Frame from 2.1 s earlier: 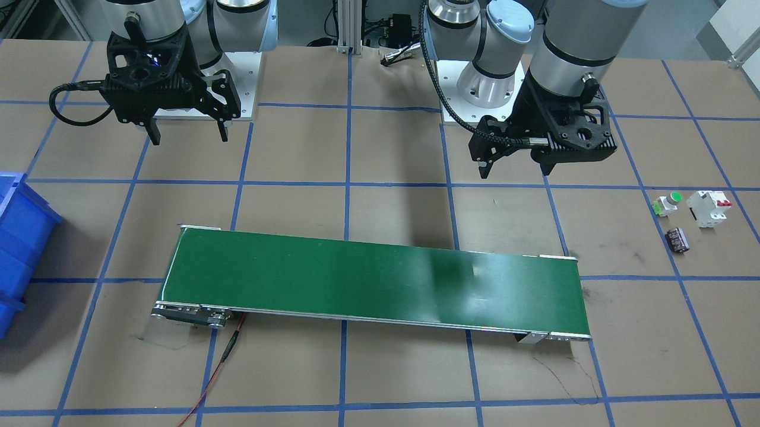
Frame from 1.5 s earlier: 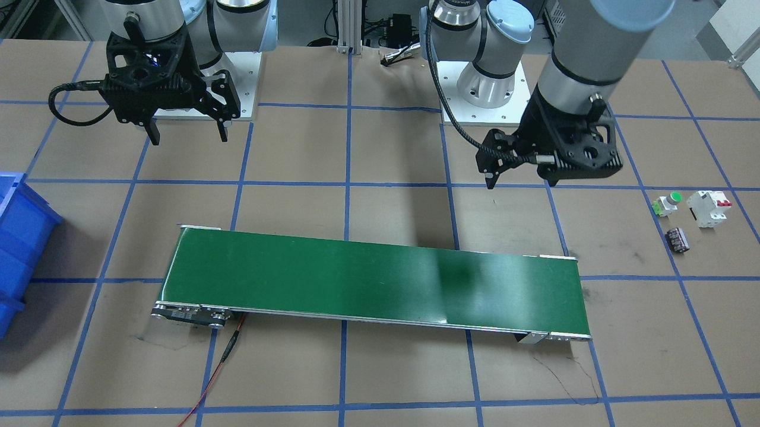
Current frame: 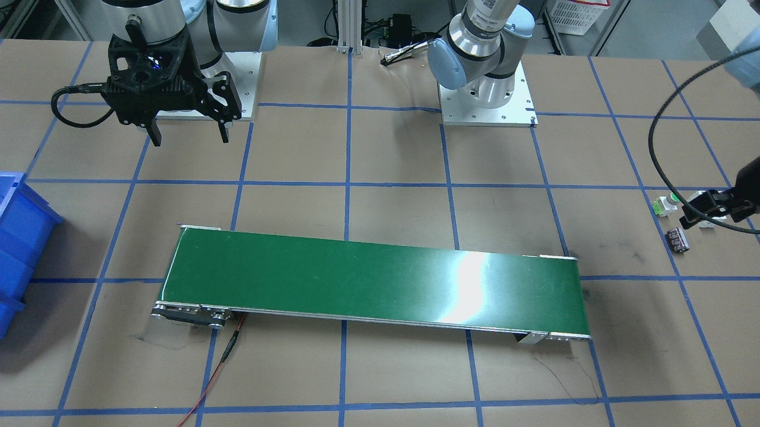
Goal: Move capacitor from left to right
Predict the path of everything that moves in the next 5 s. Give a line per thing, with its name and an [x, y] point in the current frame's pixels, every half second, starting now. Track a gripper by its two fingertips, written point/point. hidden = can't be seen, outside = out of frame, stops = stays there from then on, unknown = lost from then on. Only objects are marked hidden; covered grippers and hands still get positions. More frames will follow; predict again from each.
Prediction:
black cylindrical capacitor: [678, 241] [678, 241] [678, 241] [678, 241] [679, 240] [681, 237] [684, 235] [670, 244] [643, 262] [611, 274] [579, 286]
robot's left gripper: [730, 218]/[683, 225] [734, 232]/[692, 235] [714, 238]/[676, 238] [704, 241]/[669, 240] [697, 241]/[667, 241] [680, 244]/[666, 244] [682, 239]/[670, 238] [676, 244]/[662, 243] [642, 266]/[626, 264] [608, 273]/[590, 271] [580, 286]/[564, 285]

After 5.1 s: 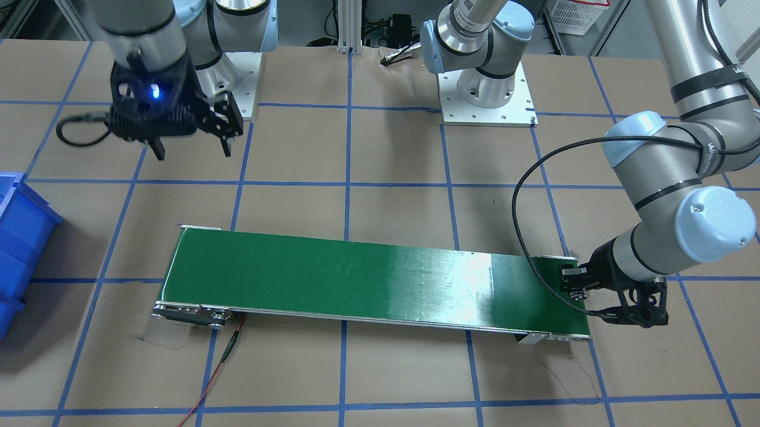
black cylindrical capacitor: [575, 287] [563, 290] [551, 293] [539, 295] [526, 295] [504, 292] [482, 289] [460, 287] [438, 286] [417, 285] [395, 283]
robot's left gripper: [578, 287]/[561, 287] [555, 289]/[538, 289] [551, 292]/[535, 292] [547, 294]/[531, 294] [538, 292]/[513, 293] [528, 287]/[496, 289] [521, 231]/[471, 236] [534, 181]/[480, 186] [542, 170]/[486, 175] stops
robot's right gripper: [227, 155]/[167, 159] [232, 178]/[174, 182] [232, 182]/[174, 186] [231, 182]/[174, 187] [232, 183]/[174, 187] [230, 183]/[173, 187] [229, 185]/[171, 189] [238, 198]/[181, 204] [230, 237]/[177, 244] [226, 263]/[179, 271] [229, 265]/[183, 273]

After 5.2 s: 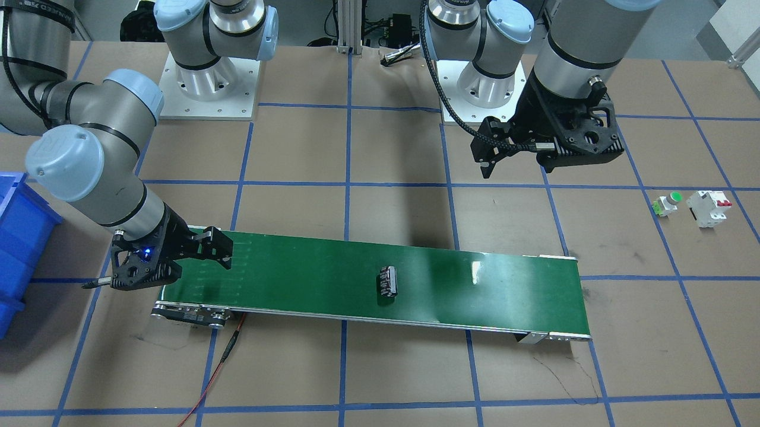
black cylindrical capacitor: [387, 282] [366, 280] [345, 278] [325, 276] [303, 275] [280, 273] [259, 271] [239, 270] [220, 268] [154, 272] [107, 275]
robot's right gripper: [229, 265]/[184, 273] [229, 266]/[183, 274] [229, 266]/[183, 274] [229, 266]/[184, 275] [232, 270]/[186, 278] [242, 269]/[197, 276] [252, 271]/[207, 277] [248, 273]/[205, 277] [234, 273]/[205, 275] [195, 274]/[176, 275] [62, 279]/[38, 282]

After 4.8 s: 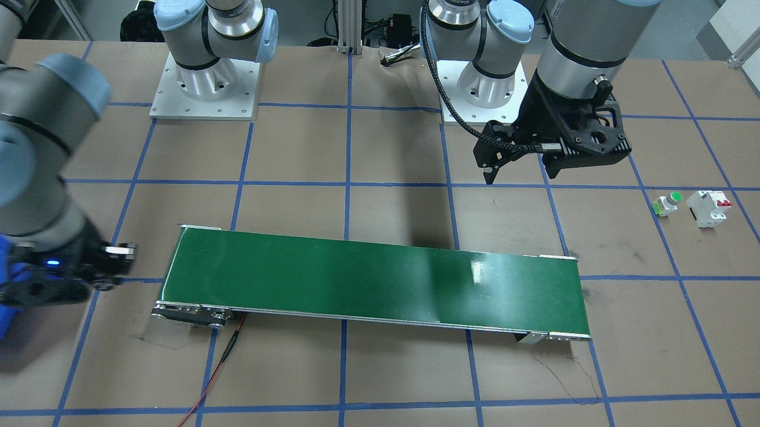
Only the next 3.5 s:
robot's right gripper: [123, 280]/[101, 281] outside outside outside outside [112, 173]/[44, 189] [214, 152]/[151, 159] [221, 149]/[159, 155]

